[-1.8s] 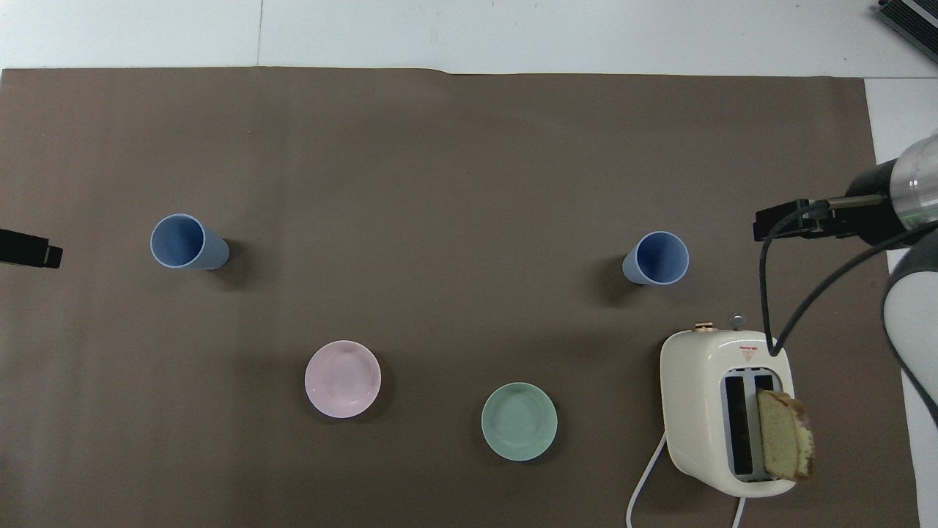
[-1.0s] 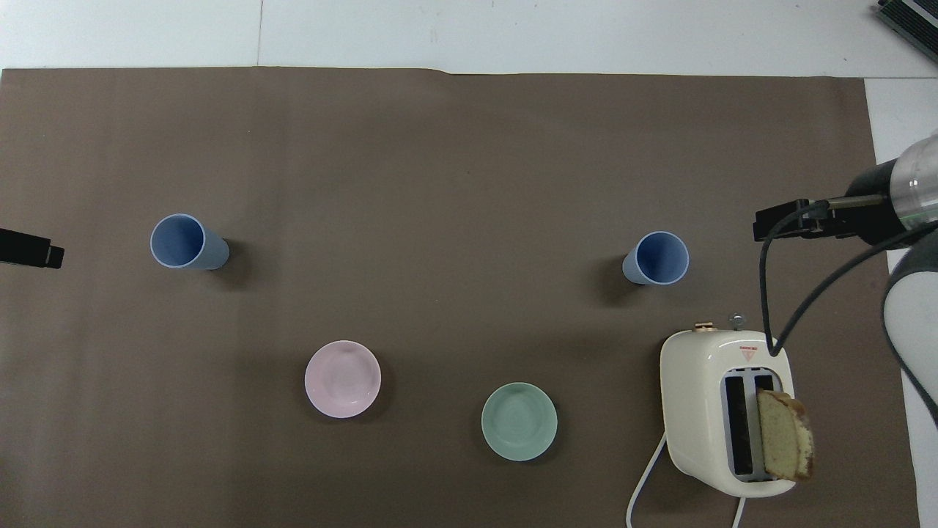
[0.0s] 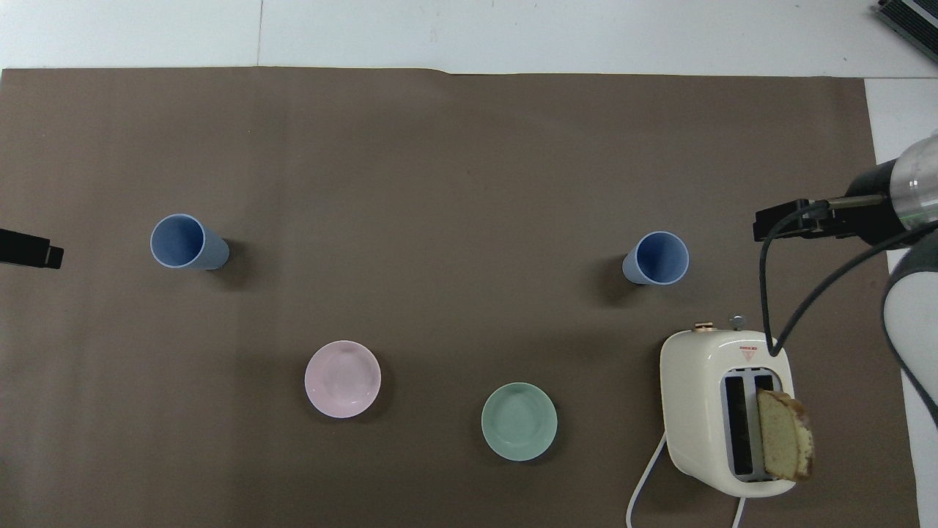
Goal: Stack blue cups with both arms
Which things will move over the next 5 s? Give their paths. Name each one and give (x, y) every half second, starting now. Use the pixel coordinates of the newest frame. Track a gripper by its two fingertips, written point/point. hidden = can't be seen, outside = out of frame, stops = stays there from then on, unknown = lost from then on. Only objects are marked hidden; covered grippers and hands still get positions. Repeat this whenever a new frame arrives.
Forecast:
robot's left gripper: (51, 257)/outside (51, 257)/outside (51, 257)/outside (51, 257)/outside (51, 257)/outside (51, 257)/outside (51, 257)/outside (53, 251)/outside (73, 246)/outside (106, 246)/(34, 239) (139, 246)/(73, 241)

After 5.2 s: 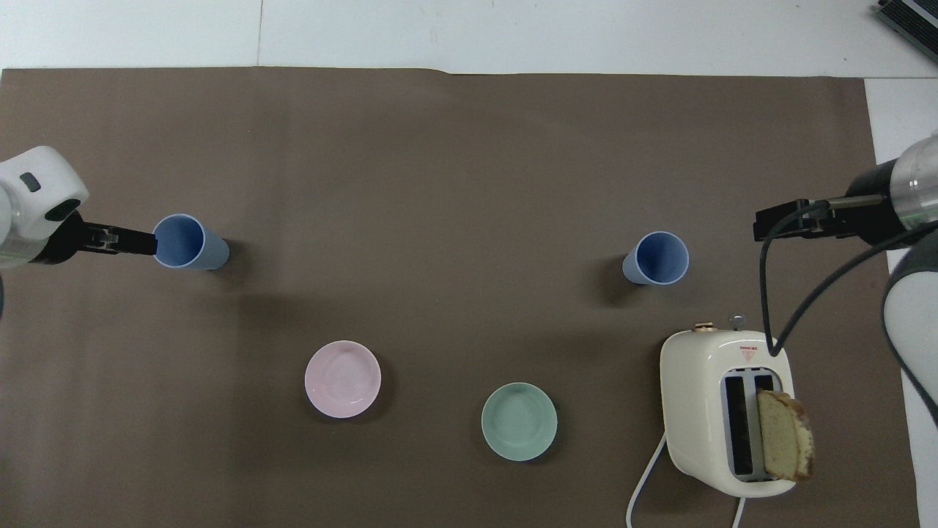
blue cup: (188, 242) (188, 242) (188, 242) (189, 240) (201, 230) (262, 230) (360, 251) (413, 268) stops
robot's left gripper: (147, 244)/(83, 239) (174, 240)/(118, 237) (179, 240)/(139, 238) (169, 239)/(165, 239) (170, 225)/(168, 225) (239, 228)/(237, 228) (341, 248)/(339, 248) (392, 269)/(390, 269) (410, 270)/(375, 271) (374, 254)/(316, 259) (236, 242)/(168, 243)
robot's right gripper: (835, 230)/(761, 232) (835, 230)/(761, 232) (835, 230)/(761, 232) (835, 230)/(761, 232) (836, 230)/(762, 232) (837, 230)/(762, 232) (837, 230)/(763, 232) (839, 231)/(765, 233) (764, 239)/(703, 241) (716, 255)/(665, 256) (693, 265)/(661, 266)

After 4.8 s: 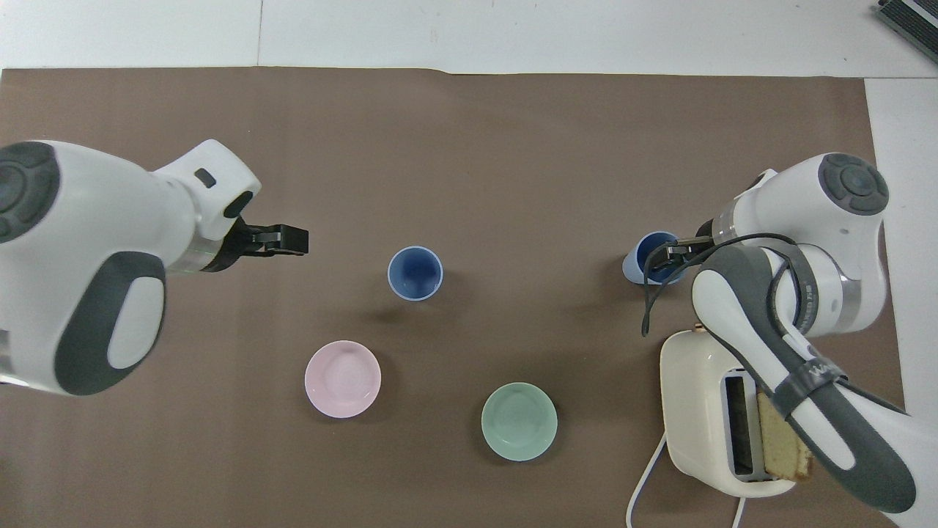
blue cup: (657, 258) (651, 255) (628, 237) (561, 224) (475, 229) (413, 241) (399, 253) (405, 263) (411, 270) stops
robot's left gripper: (295, 245)/(230, 248) (173, 232)/(100, 230) (103, 226)/(20, 222) (87, 237)/(4, 232) (78, 240)/outside stops
robot's right gripper: (703, 264)/(655, 265) (674, 263)/(665, 264) (670, 239)/(668, 239) (582, 235)/(580, 235) (510, 228)/(508, 227) (451, 241)/(448, 241) (436, 256)/(434, 256) (442, 263)/(439, 263) (448, 270)/(446, 270) (446, 271)/(443, 271) (460, 271)/(430, 270)

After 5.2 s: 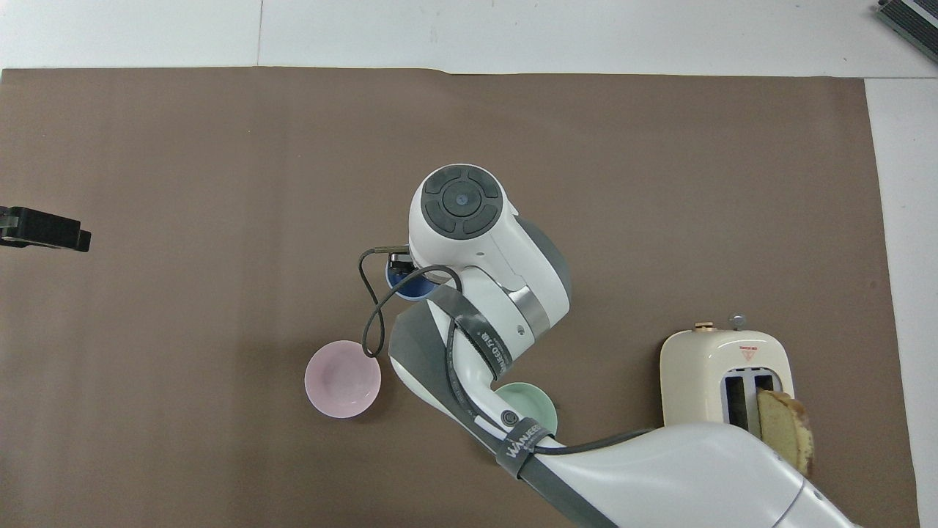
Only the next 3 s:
robot's right gripper: (467, 271)/(424, 269) (486, 264)/(427, 261) (588, 252)/(519, 246) (747, 233)/(666, 235) (798, 244)/(715, 240) (847, 259)/(764, 255) (853, 266)/(771, 260)

